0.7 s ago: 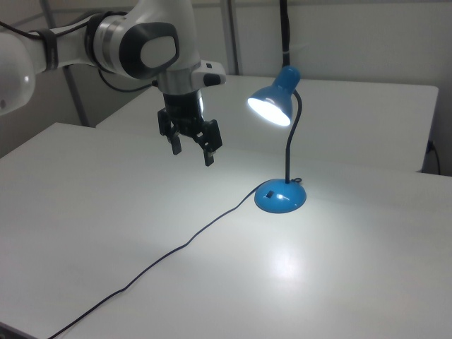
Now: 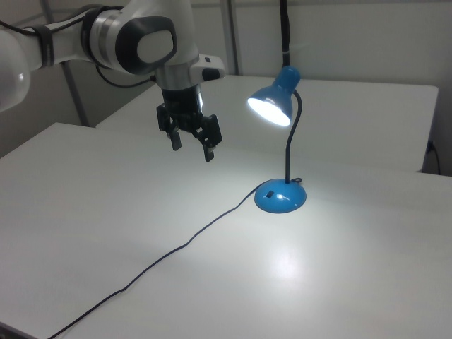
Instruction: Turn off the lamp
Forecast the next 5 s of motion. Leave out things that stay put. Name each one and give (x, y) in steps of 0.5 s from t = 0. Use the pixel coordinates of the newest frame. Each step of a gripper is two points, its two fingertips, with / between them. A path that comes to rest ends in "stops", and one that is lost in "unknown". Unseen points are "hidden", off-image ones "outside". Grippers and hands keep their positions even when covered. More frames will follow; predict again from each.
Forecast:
gripper: (209, 159)/(180, 149) (210, 159)/(180, 149) (207, 158)/(178, 148) (203, 160)/(177, 152) (193, 160)/(191, 159) (212, 168)/(210, 167) (237, 184)/(237, 184) (252, 196)/(252, 196) (260, 197)/(260, 197) (268, 195)/(268, 195) (271, 193)/(271, 193)

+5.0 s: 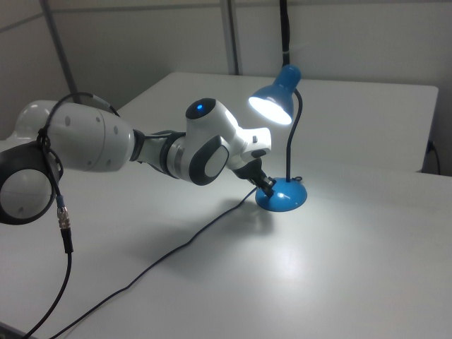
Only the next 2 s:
gripper: (271, 193)/(271, 193) (271, 195)/(270, 195) (269, 197)/(269, 197) (242, 191)/(241, 191) (202, 164)/(185, 158)

